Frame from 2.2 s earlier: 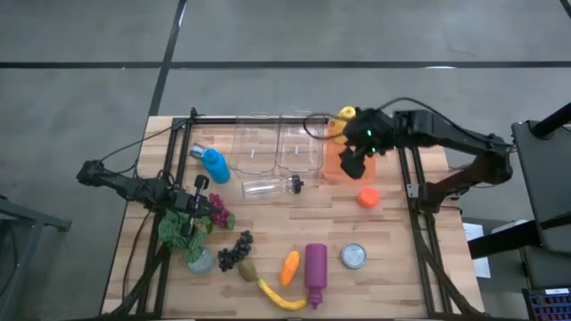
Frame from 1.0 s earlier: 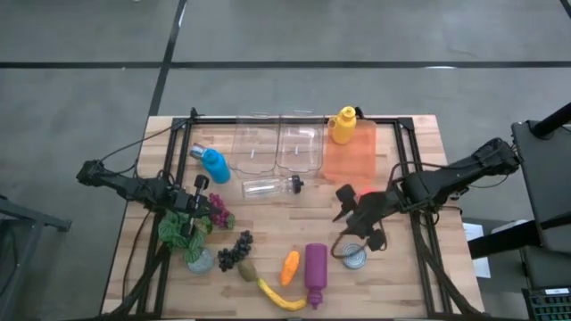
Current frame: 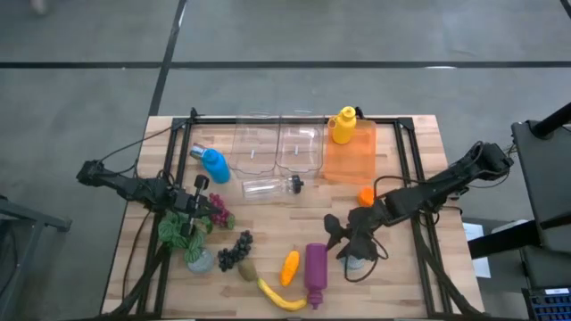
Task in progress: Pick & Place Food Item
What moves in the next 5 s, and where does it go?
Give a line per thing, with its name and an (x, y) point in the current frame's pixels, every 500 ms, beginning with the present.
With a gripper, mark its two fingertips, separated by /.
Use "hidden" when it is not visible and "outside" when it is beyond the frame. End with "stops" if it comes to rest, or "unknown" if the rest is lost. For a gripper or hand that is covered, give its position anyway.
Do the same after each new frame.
purple water bottle: (316, 272) (316, 272) (314, 271) (311, 268) (308, 265) (315, 252) (326, 238) (336, 230) (346, 226) (353, 223) (352, 222)
yellow banana: (280, 299) (280, 299) (278, 299) (273, 299) (268, 300) stops
robot's right gripper: (336, 258)/(326, 251) (329, 272)/(312, 263) (324, 277)/(309, 270) (320, 279)/(302, 270) (318, 270)/(300, 259) (322, 258)/(306, 243) (331, 243)/(321, 225) (344, 239)/(341, 220) (354, 233)/(353, 214) stops

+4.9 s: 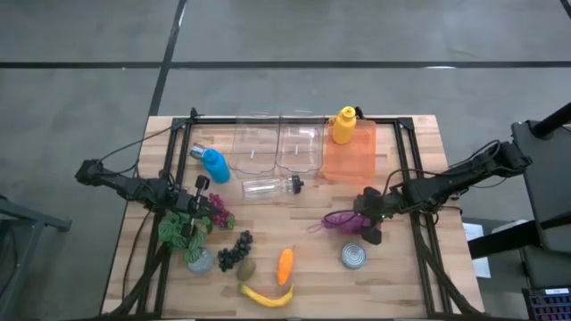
robot's right gripper: (353, 232)/(355, 214) (351, 229)/(353, 211) (351, 228)/(354, 210) (347, 221)/(348, 202) (328, 226)/(328, 205) (320, 235)/(317, 214) (314, 244)/(308, 223) (316, 245)/(309, 225) (315, 237)/(311, 222) (314, 231)/(312, 223) (310, 228)/(310, 227)

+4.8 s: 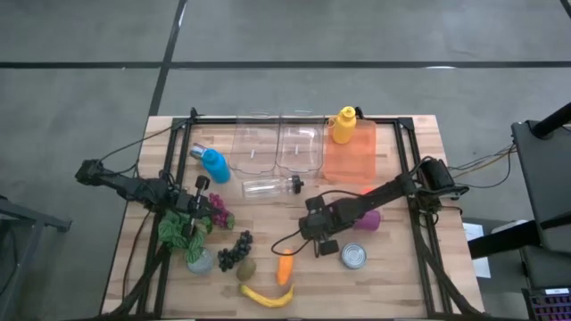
purple water bottle: (353, 218) (353, 220) (348, 217) (339, 217) (333, 215) (332, 207) (352, 186) (360, 166) (361, 168) (363, 162) (365, 157)
robot's right gripper: (312, 230)/(311, 226) (310, 228)/(310, 228) (307, 225)/(307, 224) (310, 214)/(310, 214) (322, 201)/(322, 201) (337, 189)/(337, 189) (356, 169)/(356, 169) (367, 142)/(367, 142) (367, 139)/(367, 139) (370, 135)/(370, 135) (374, 134)/(375, 134)

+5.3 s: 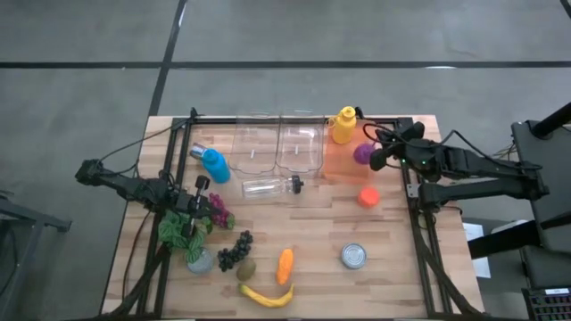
purple water bottle: (366, 153) (367, 152) (367, 149) (368, 142) (365, 138) stops
robot's right gripper: (376, 131)/(376, 131) (378, 127)/(378, 127) (381, 121)/(381, 121) (379, 113)/(379, 113) (376, 109)/(376, 109) (376, 108)/(376, 108) (376, 108)/(376, 108) (375, 109)/(378, 108) (372, 112)/(381, 108) (371, 115)/(379, 111) (368, 129)/(374, 122)

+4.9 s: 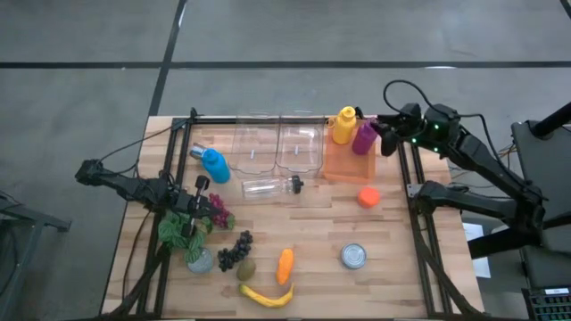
clear bottle with black cap: (271, 187) (271, 187) (271, 187) (271, 187) (271, 187) (271, 187) (271, 187) (271, 187) (271, 186) (269, 200) (269, 218)
robot's right gripper: (370, 124)/(376, 118) (359, 154)/(362, 144) (337, 181)/(342, 170) (306, 195)/(313, 186) (275, 198)/(284, 191) (264, 195)/(274, 190) (262, 187)/(272, 182) (263, 186)/(272, 181) (262, 187)/(272, 182) (260, 215)/(268, 208) (284, 217)/(293, 209)

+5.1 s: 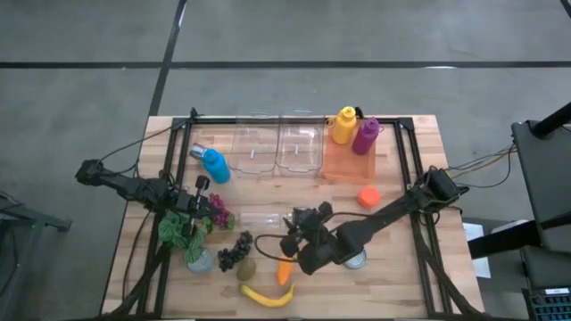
robot's right gripper: (285, 215)/(294, 208) (282, 223)/(290, 217) (281, 226)/(289, 219) (296, 230)/(302, 220) (306, 248)/(310, 236) (298, 250)/(302, 238) (300, 250)/(304, 239) stops

